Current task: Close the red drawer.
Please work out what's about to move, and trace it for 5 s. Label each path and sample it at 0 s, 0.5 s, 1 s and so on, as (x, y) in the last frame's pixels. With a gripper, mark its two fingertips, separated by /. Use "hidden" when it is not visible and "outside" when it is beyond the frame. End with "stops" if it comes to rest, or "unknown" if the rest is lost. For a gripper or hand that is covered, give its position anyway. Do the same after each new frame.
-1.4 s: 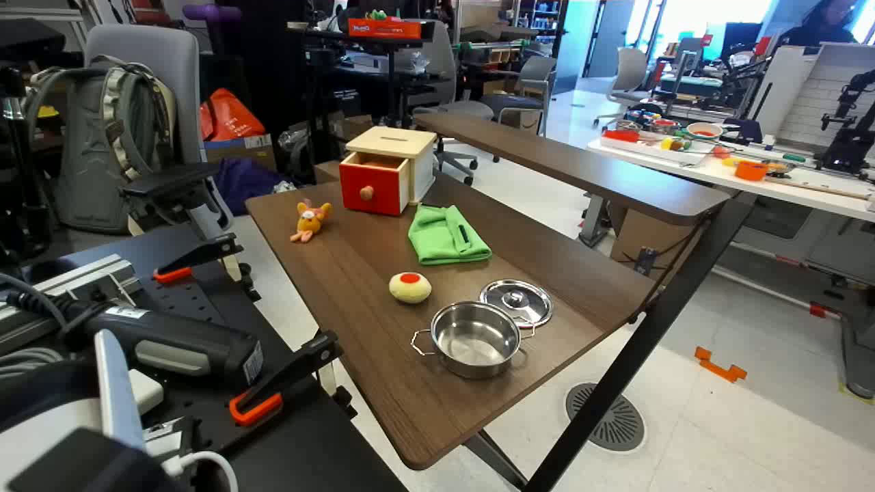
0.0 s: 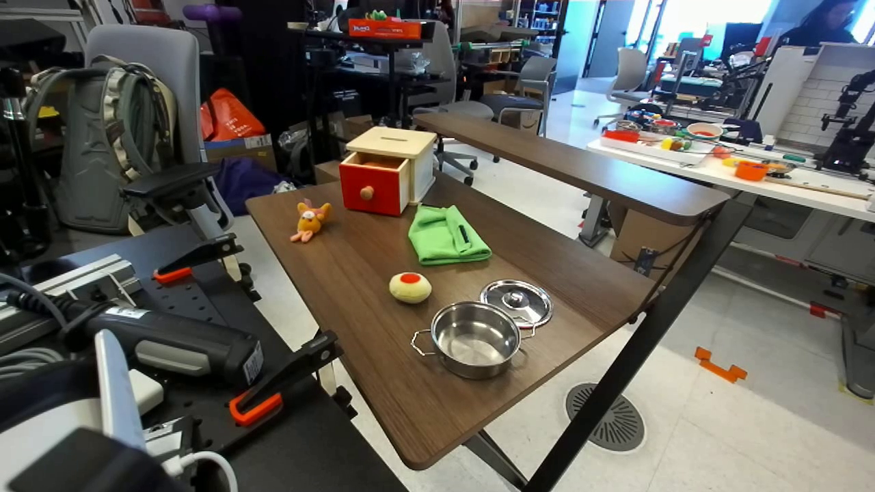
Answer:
gripper: outside outside (363, 69)/(295, 81) (365, 148)/(309, 143) (379, 197)/(329, 187) (387, 212)/(339, 206) (384, 206)/(337, 202) (374, 203)/(350, 201) (381, 199)/(361, 197) (403, 199)/(360, 196) (394, 203)/(366, 202)

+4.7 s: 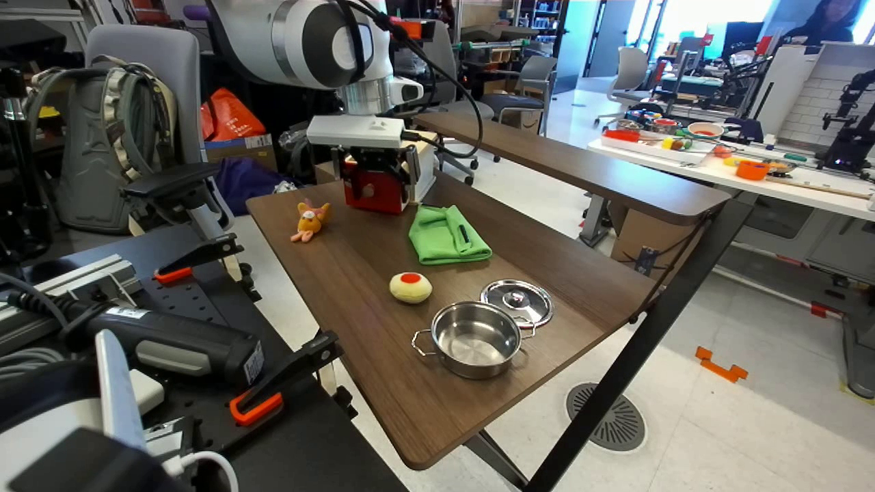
gripper: (404, 199)/(361, 197) (387, 205)/(367, 203) (373, 205)/(373, 205) (374, 204)/(374, 204) (374, 202)/(374, 202) (375, 200)/(375, 200) (382, 195)/(382, 195) (385, 192)/(385, 192) (394, 191)/(385, 190) (412, 189)/(380, 186) (418, 178)/(376, 176)

